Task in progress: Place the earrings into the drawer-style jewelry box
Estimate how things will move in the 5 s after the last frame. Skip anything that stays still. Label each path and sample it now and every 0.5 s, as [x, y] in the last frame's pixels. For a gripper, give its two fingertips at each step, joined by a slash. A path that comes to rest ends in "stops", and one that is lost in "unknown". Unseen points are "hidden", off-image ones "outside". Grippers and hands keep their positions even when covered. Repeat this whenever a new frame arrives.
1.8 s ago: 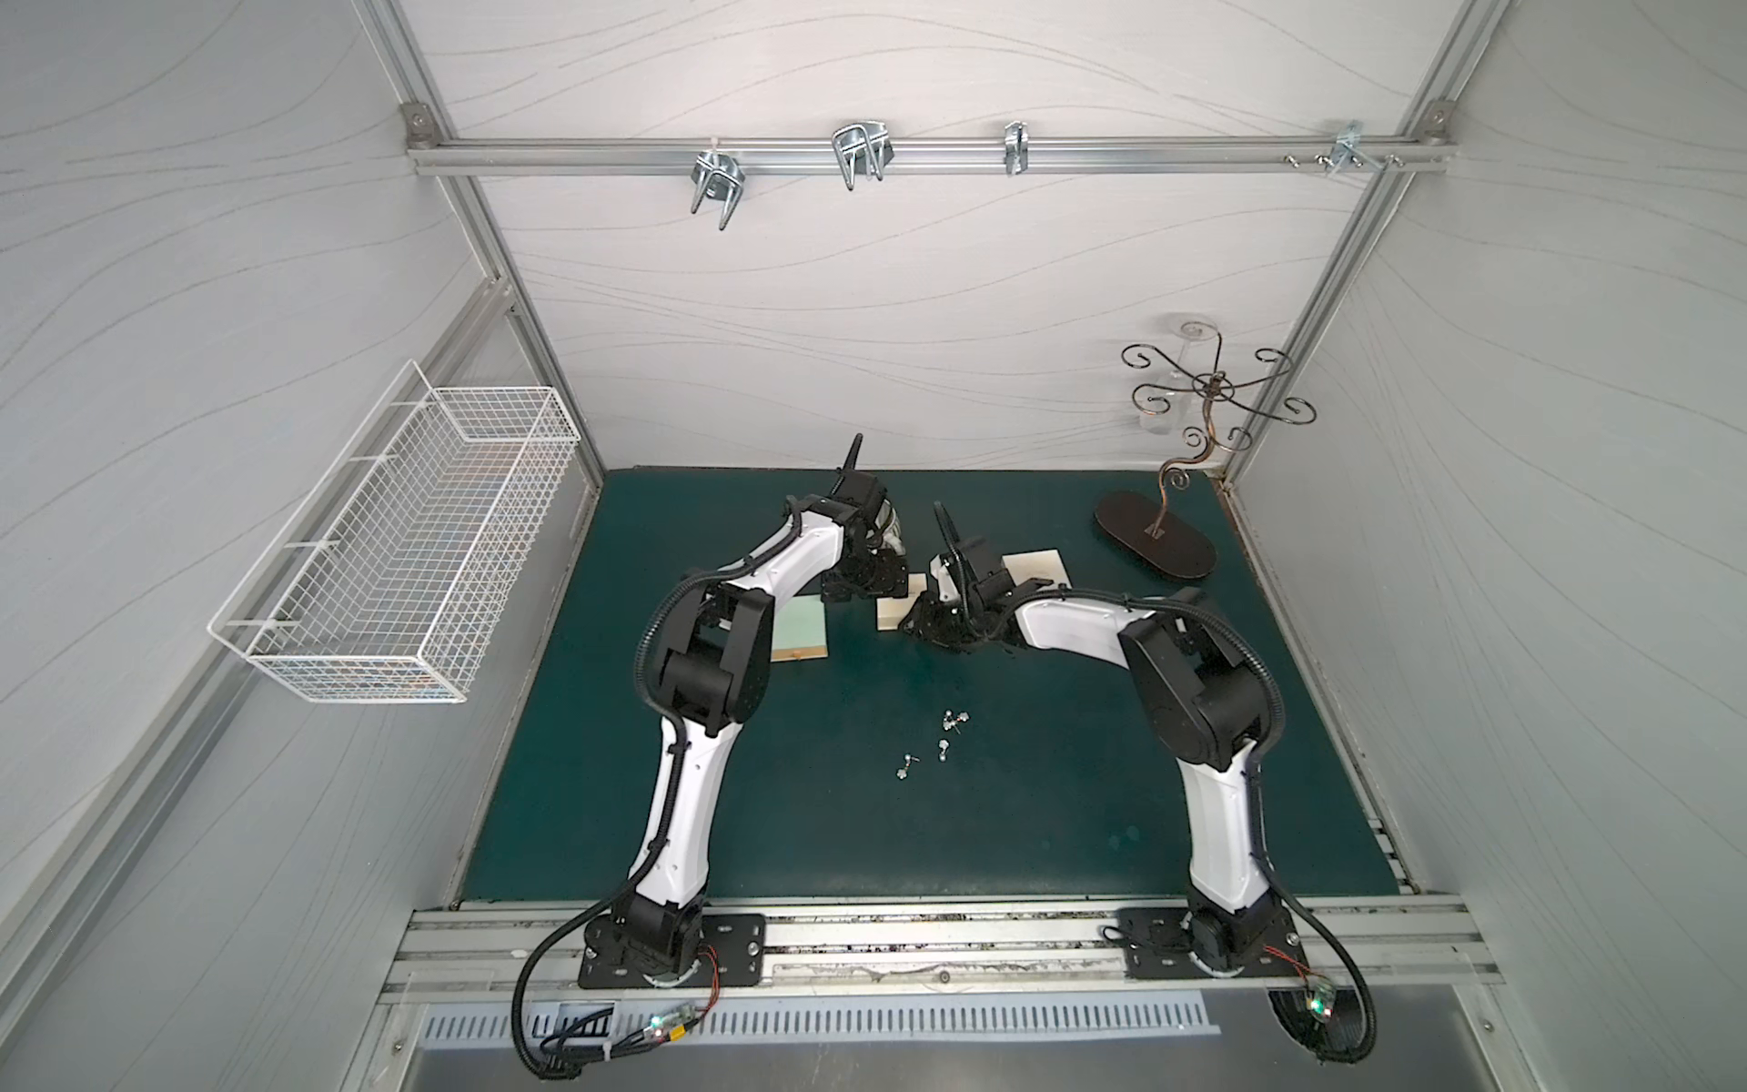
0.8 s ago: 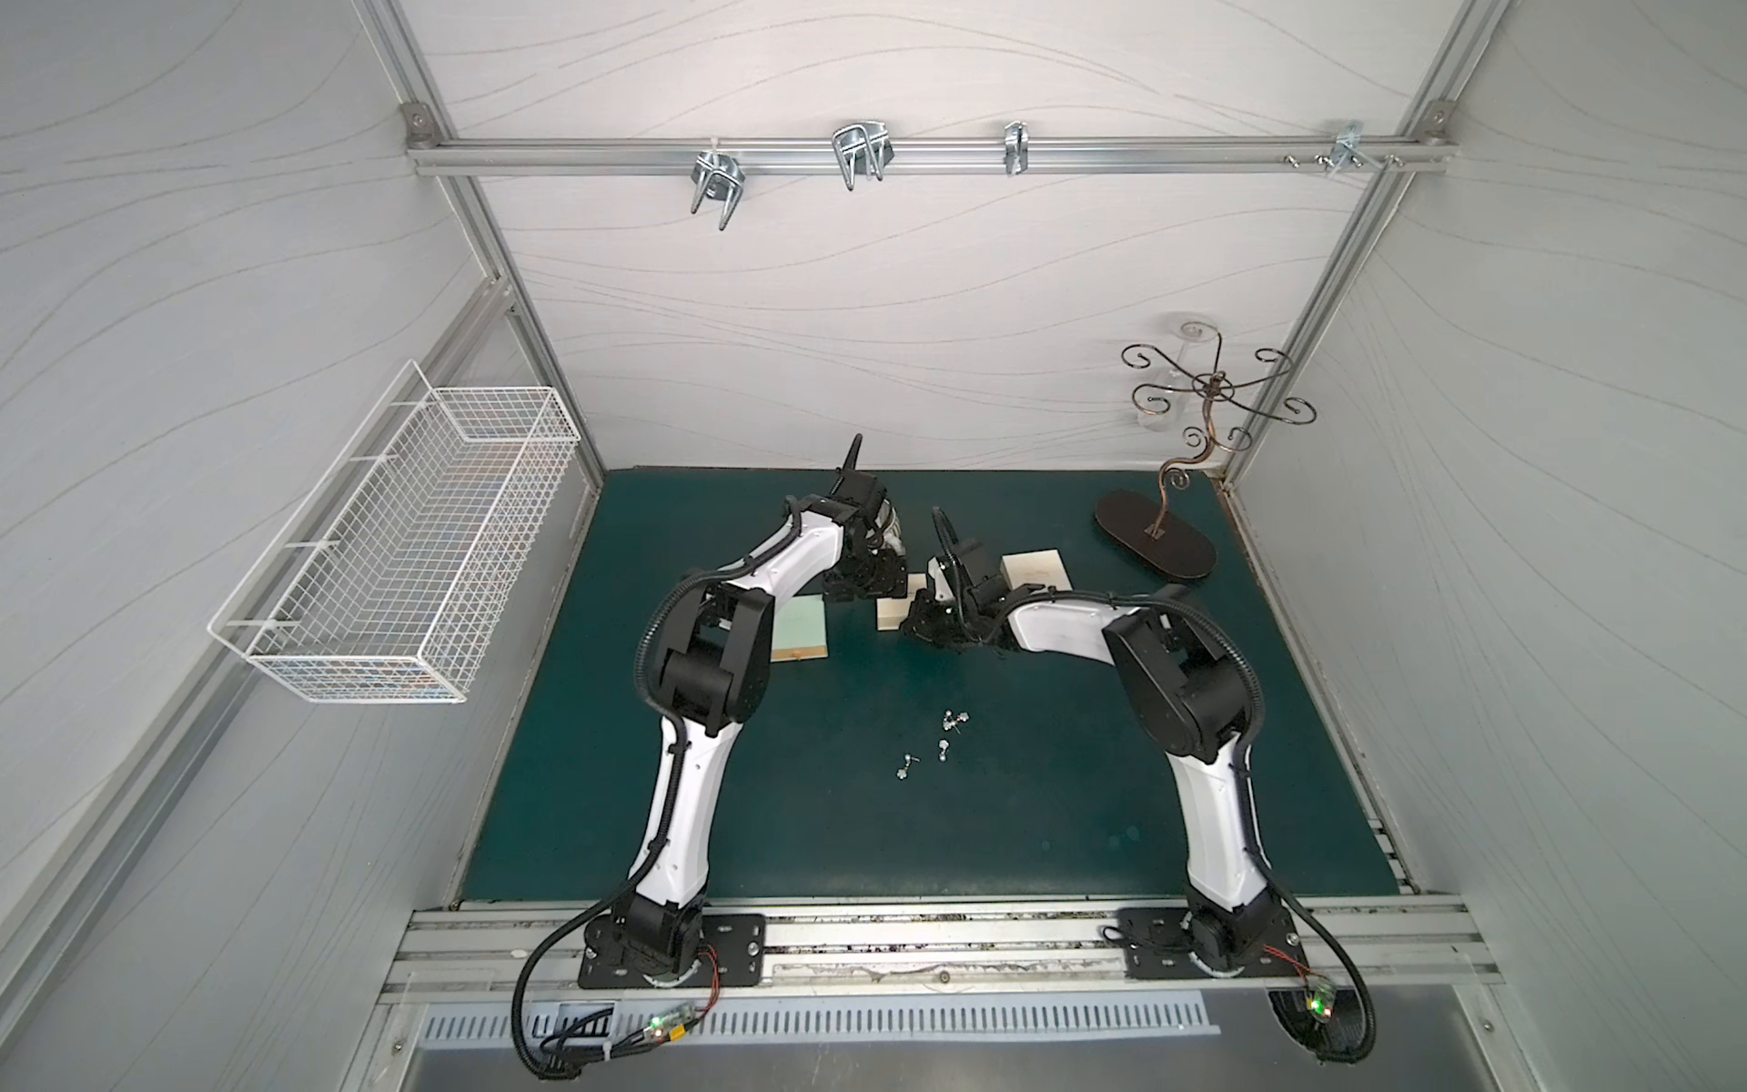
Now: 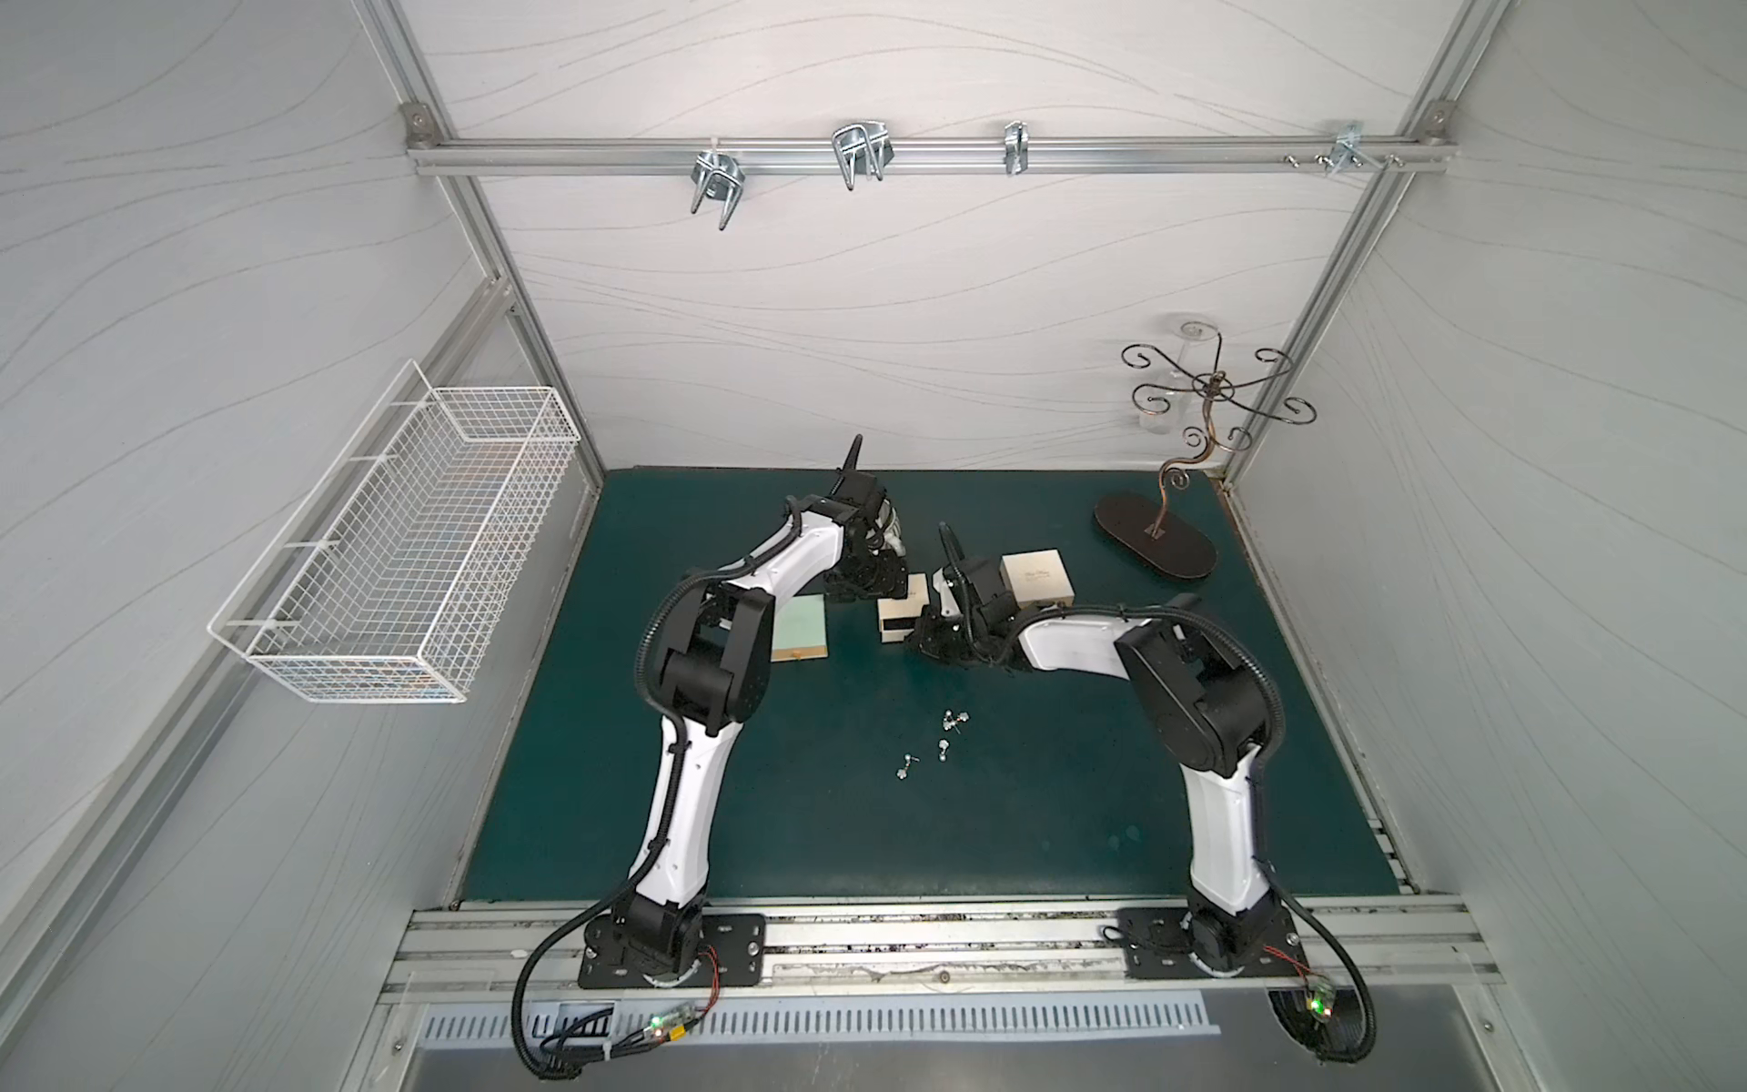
left gripper: [895, 598]/[909, 584] [899, 594]/[912, 579] [903, 590]/[915, 574] [905, 587]/[915, 570] [895, 590]/[904, 568] [877, 644]/[884, 622] [863, 688]/[868, 666] [863, 699]/[871, 680] stops
right gripper: [906, 642]/[912, 647] [908, 647]/[914, 653] [910, 653]/[916, 659] [916, 657]/[922, 663] [936, 652]/[944, 663] [941, 690]/[954, 700] [942, 718]/[958, 726] [939, 718]/[955, 723] [942, 721]/[953, 726] [944, 721]/[950, 726] [932, 695]/[937, 701]

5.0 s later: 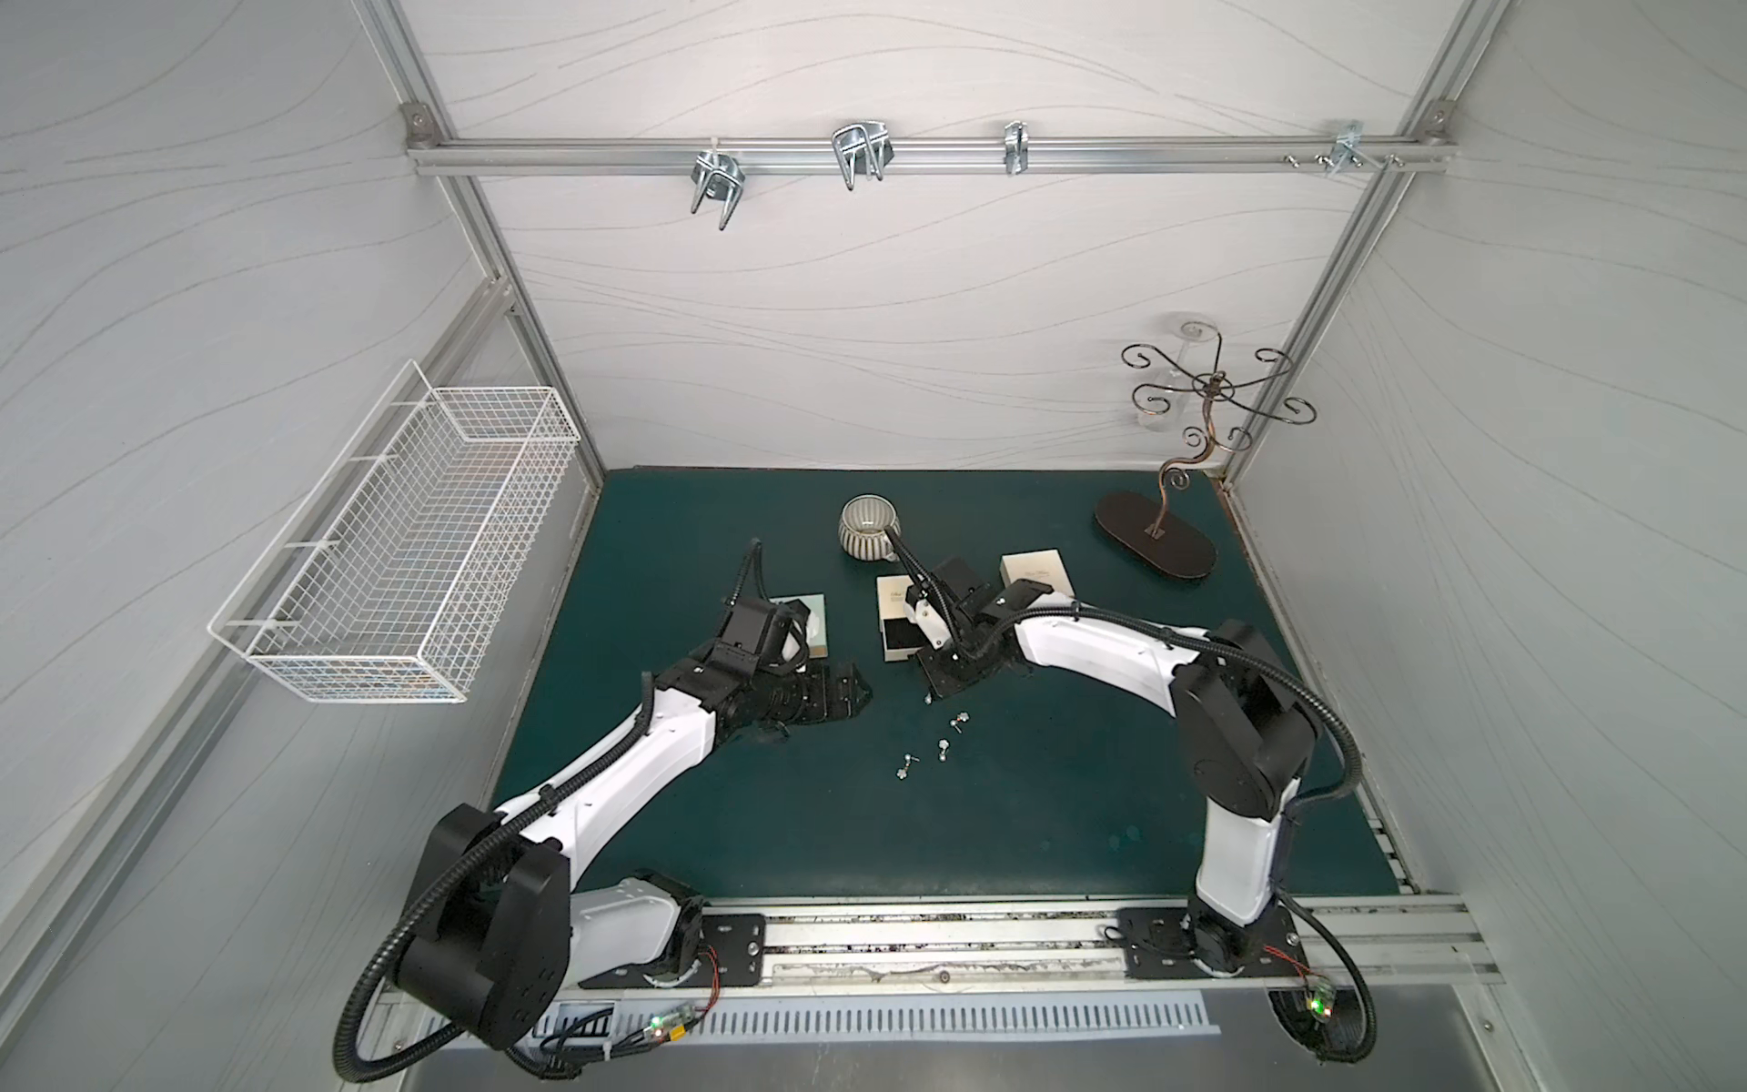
pearl earring: [931, 696] [906, 639] stops
right gripper: [931, 693]/[936, 699] [906, 636]/[914, 642] [899, 634]/[908, 639] [897, 633]/[908, 637] [902, 641]/[915, 644] [926, 671]/[939, 675] [949, 700]/[963, 706] [950, 716]/[963, 720] [947, 726]/[961, 729] stops

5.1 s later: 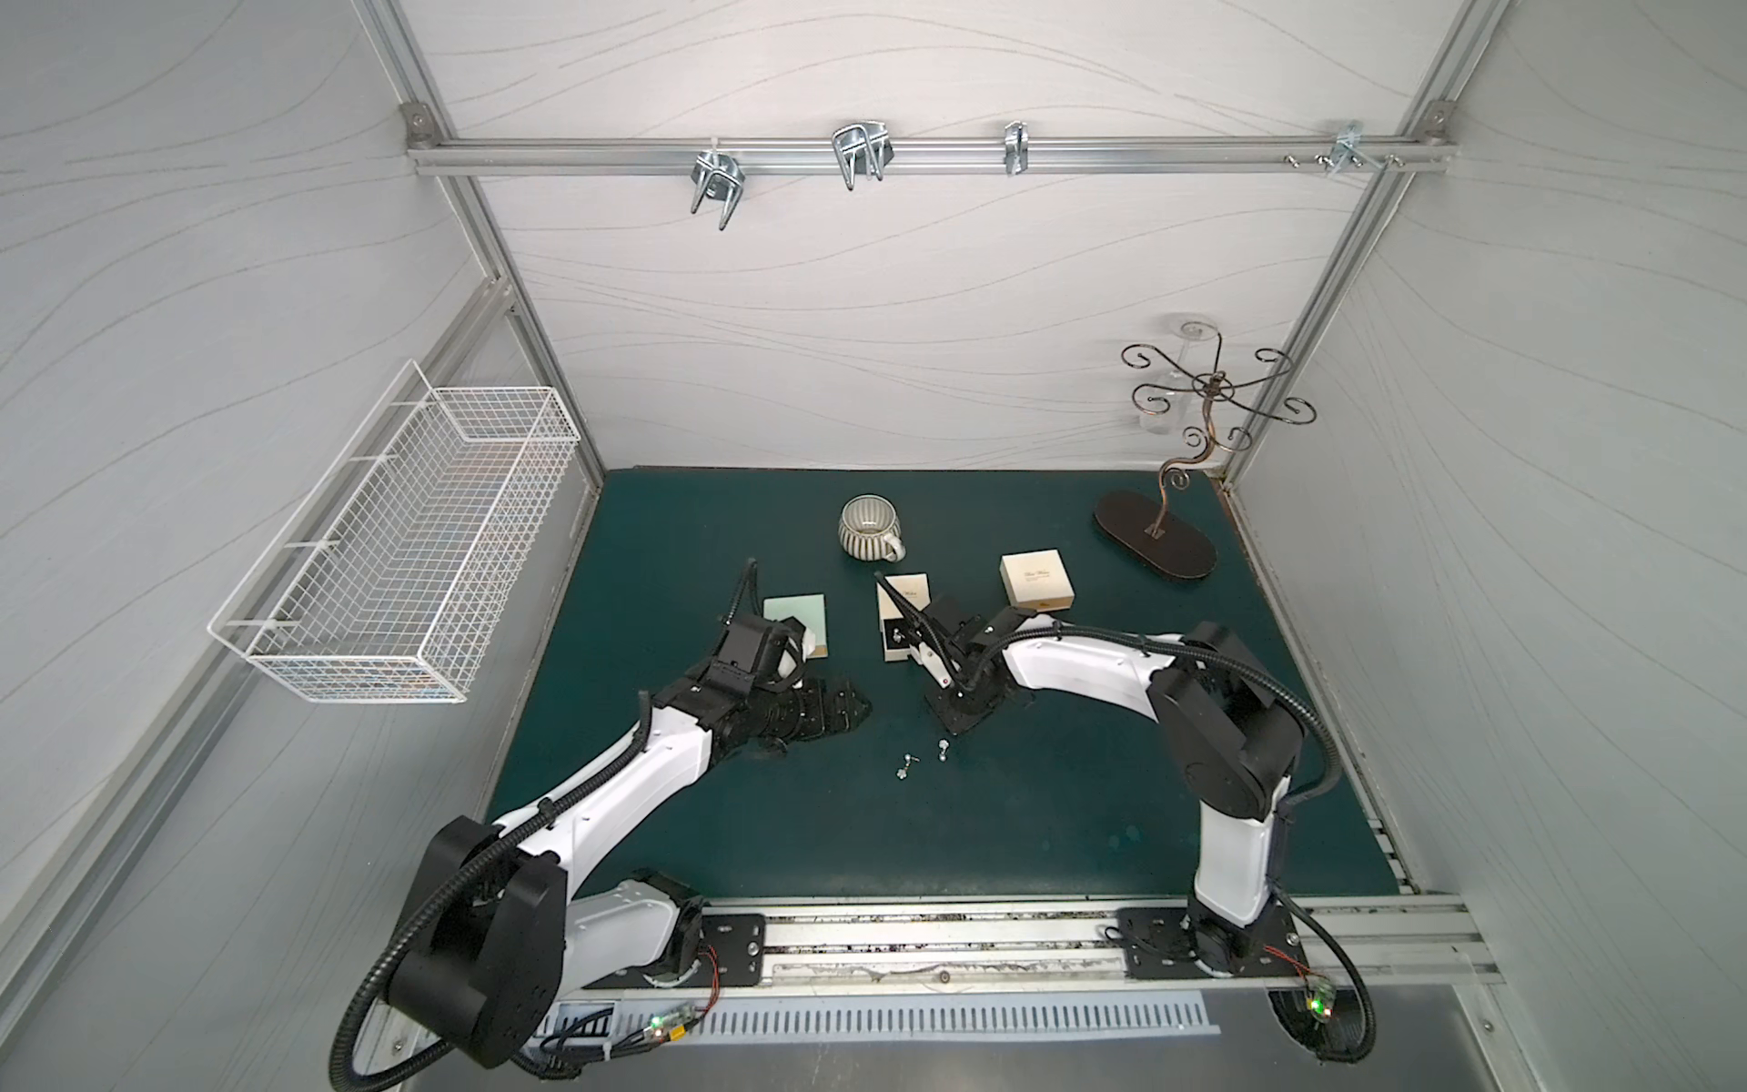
right gripper: [947, 732]/[961, 732] [947, 728]/[961, 729] [948, 727]/[961, 729] [950, 729]/[964, 732] [954, 731]/[964, 733] [955, 732]/[964, 734] [955, 727]/[964, 730] [933, 680]/[942, 683] [912, 638]/[920, 641] [915, 630]/[926, 633] [917, 625]/[931, 628]

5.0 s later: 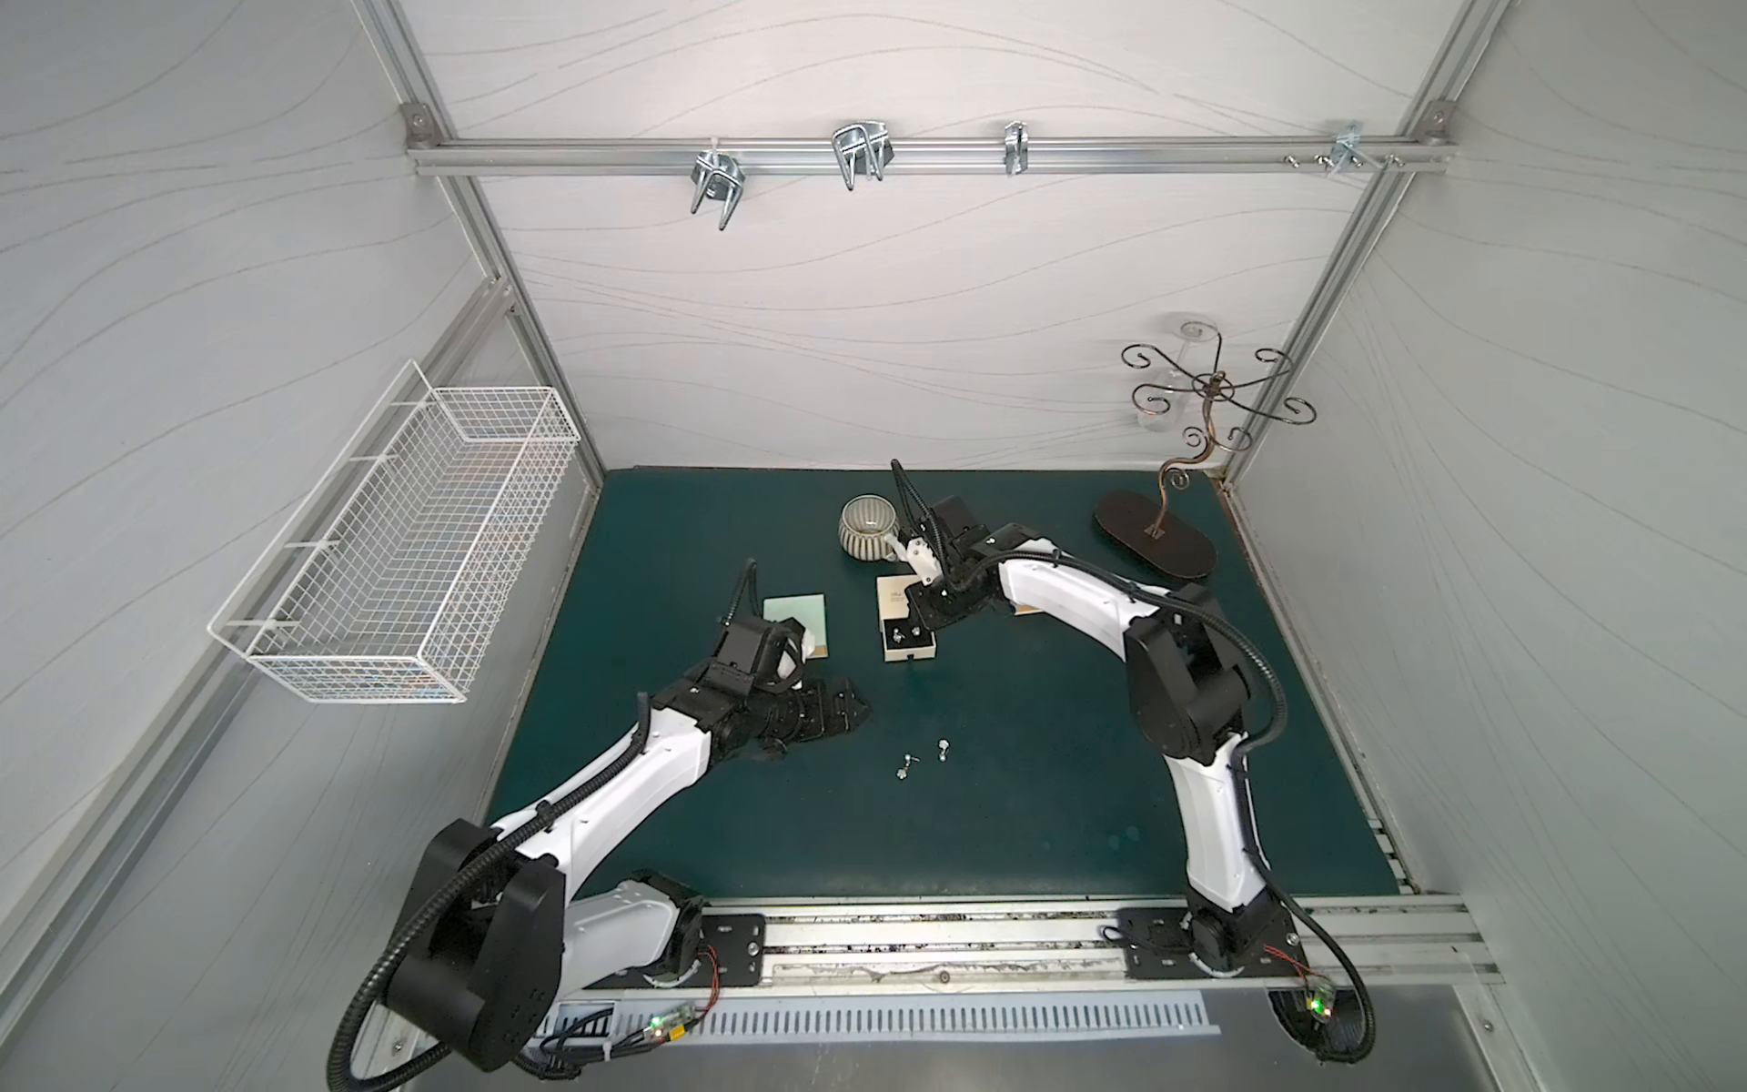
left gripper: [857, 723]/[868, 707] [883, 653]/[894, 635] [898, 605]/[909, 587] [895, 596]/[907, 580] stops
right gripper: [917, 625]/[931, 628] [939, 635]/[951, 645] [942, 644]/[951, 657] [924, 647]/[931, 656] [918, 657]/[924, 665] [915, 665]/[921, 674] [907, 659]/[913, 667] [904, 651]/[909, 659] [904, 643]/[909, 651] stops

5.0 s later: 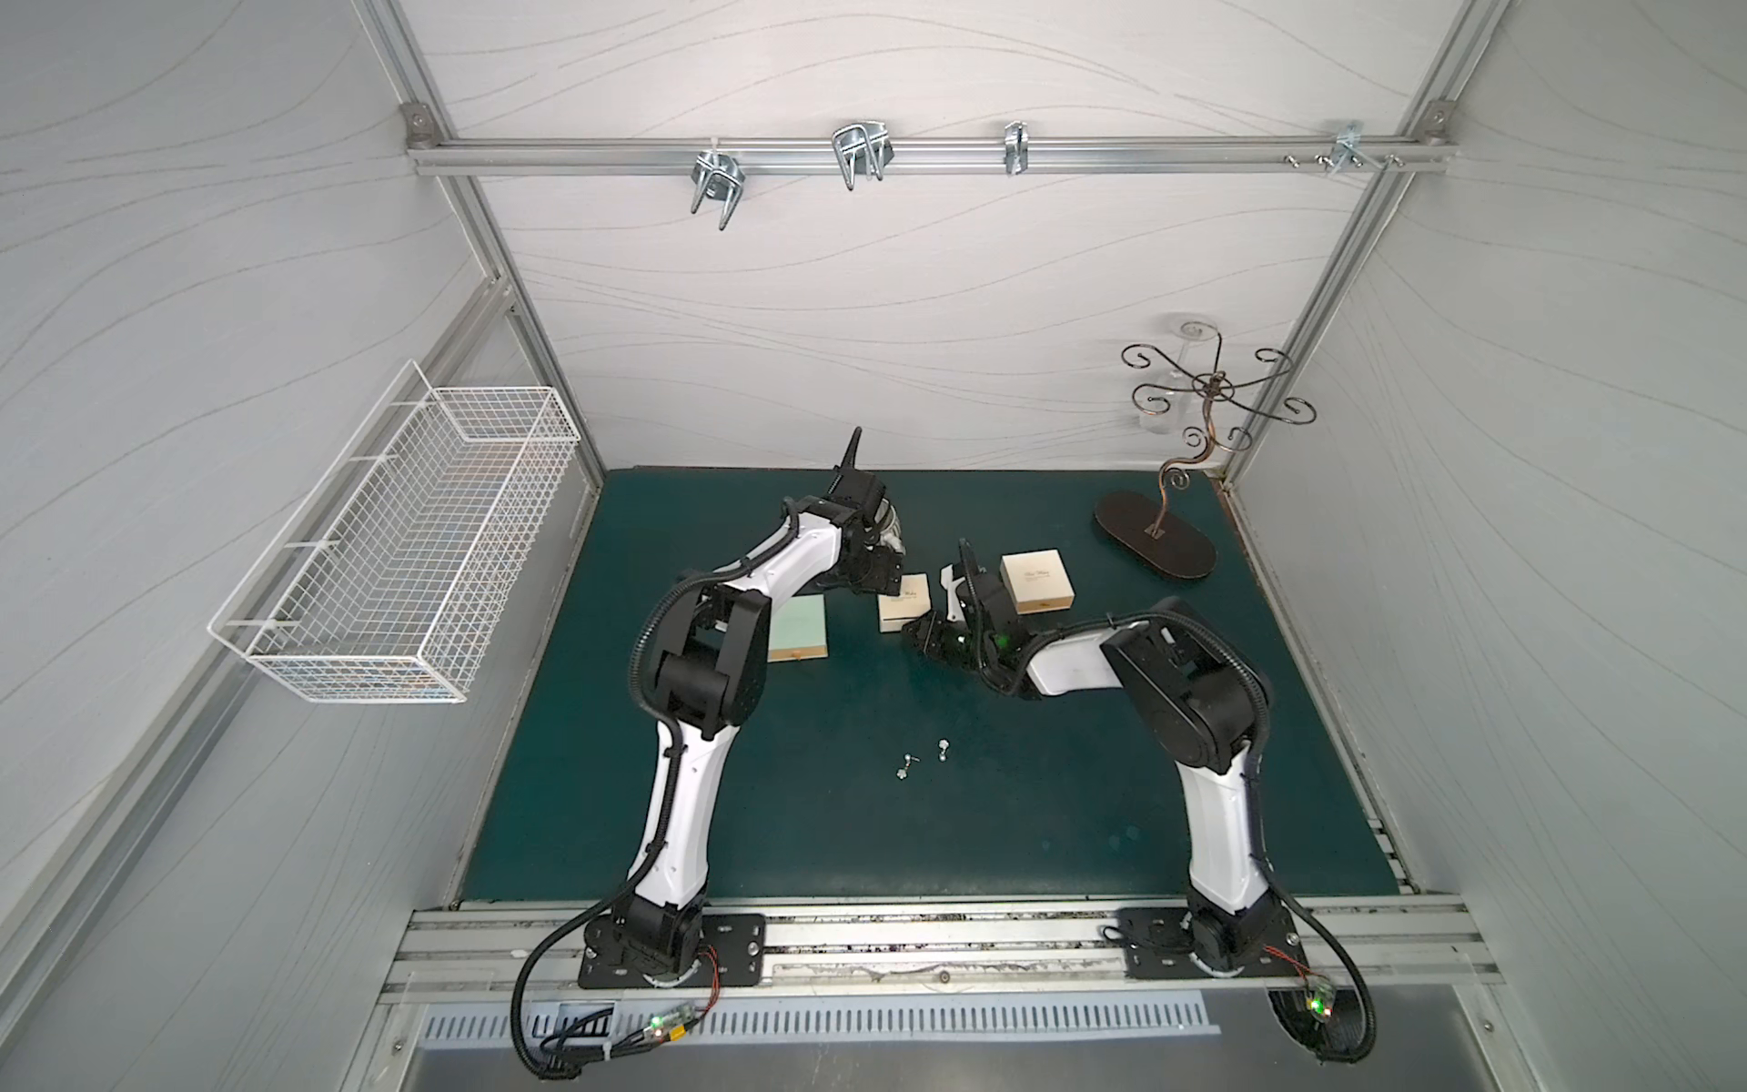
left gripper: [890, 592]/[904, 579] [890, 592]/[904, 579] [890, 585]/[902, 567] [848, 585]/[856, 563] [802, 618]/[810, 596] [785, 631]/[795, 609] stops
right gripper: [904, 631]/[909, 639] [901, 628]/[906, 636] [907, 630]/[912, 638] [893, 638]/[899, 647] [840, 648]/[848, 659] [803, 654]/[811, 665] [789, 655]/[797, 666] stops

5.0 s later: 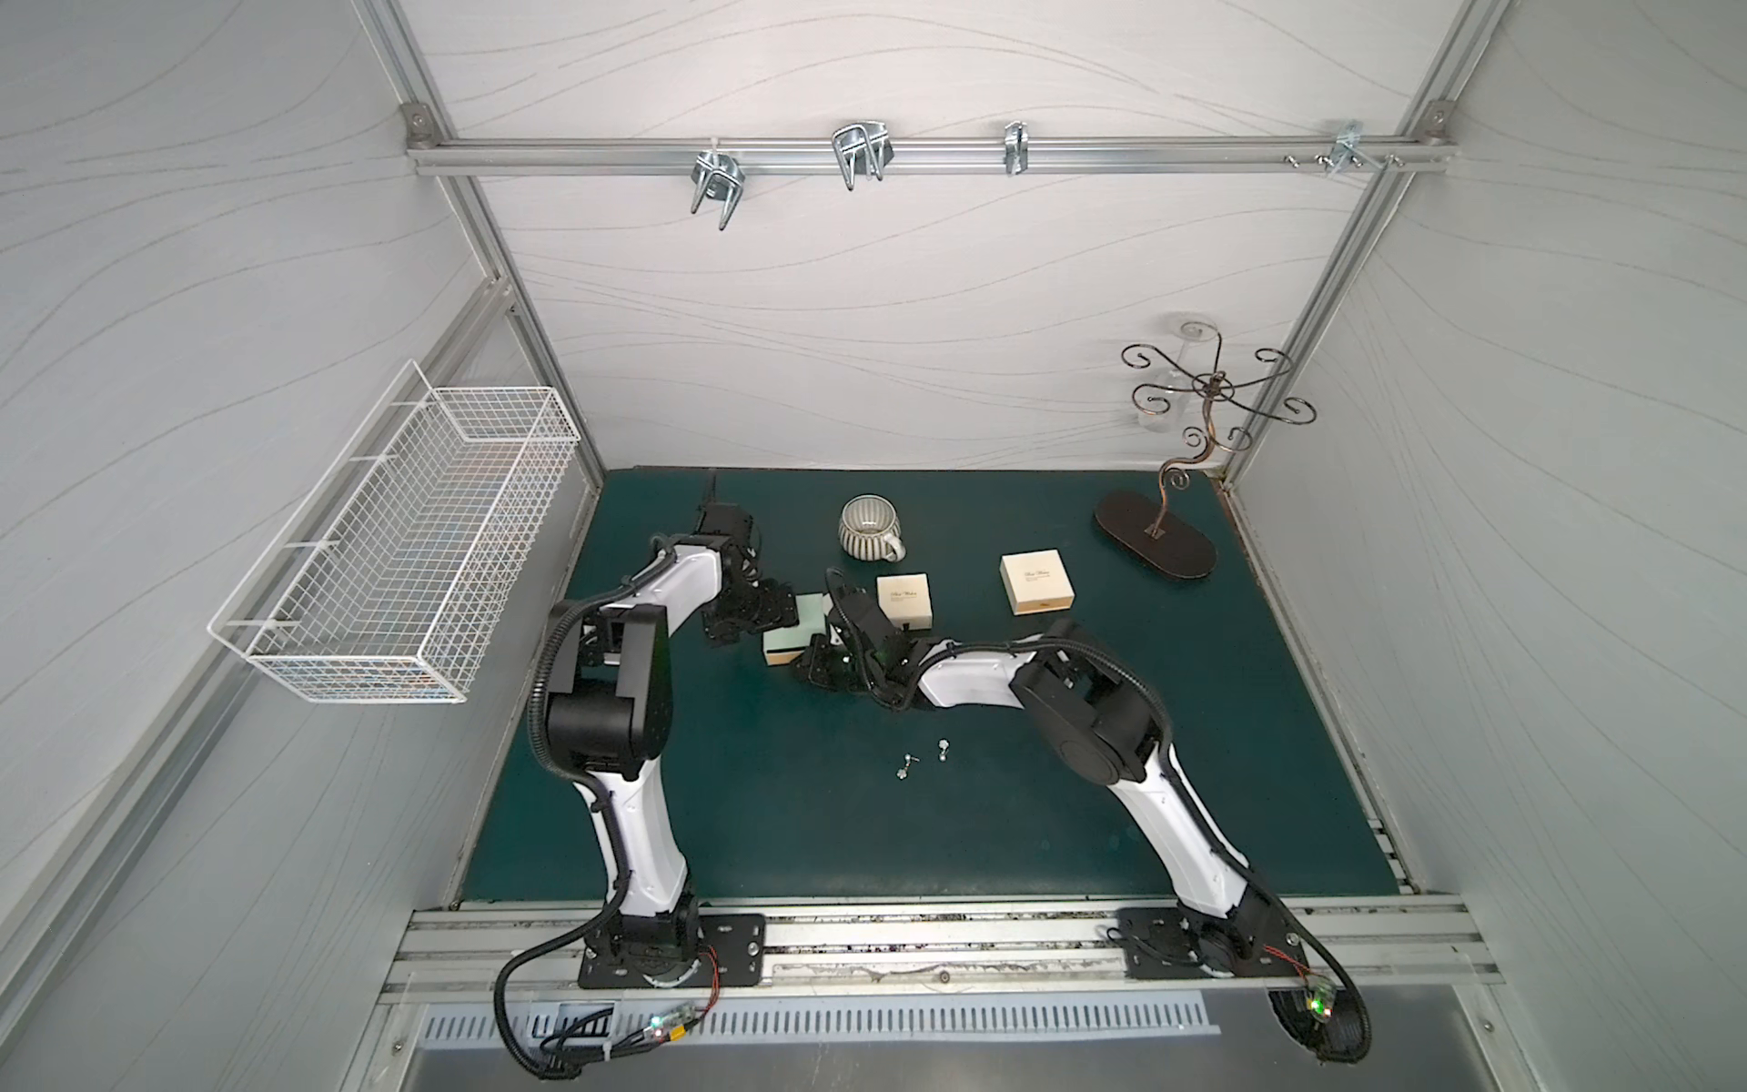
left gripper: [786, 628]/[797, 606] [786, 628]/[797, 606] [786, 628]/[797, 606] [786, 628]/[797, 606] [786, 617]/[793, 595] [784, 632]/[787, 608] [799, 664]/[798, 636] [808, 686]/[807, 656] stops
right gripper: [792, 666]/[797, 672] [792, 680]/[797, 685] [789, 687]/[795, 693] [789, 695]/[794, 700] [795, 698]/[803, 708] [887, 688]/[899, 703] [931, 725]/[947, 736] [940, 754]/[956, 762] [934, 758]/[949, 766] stops

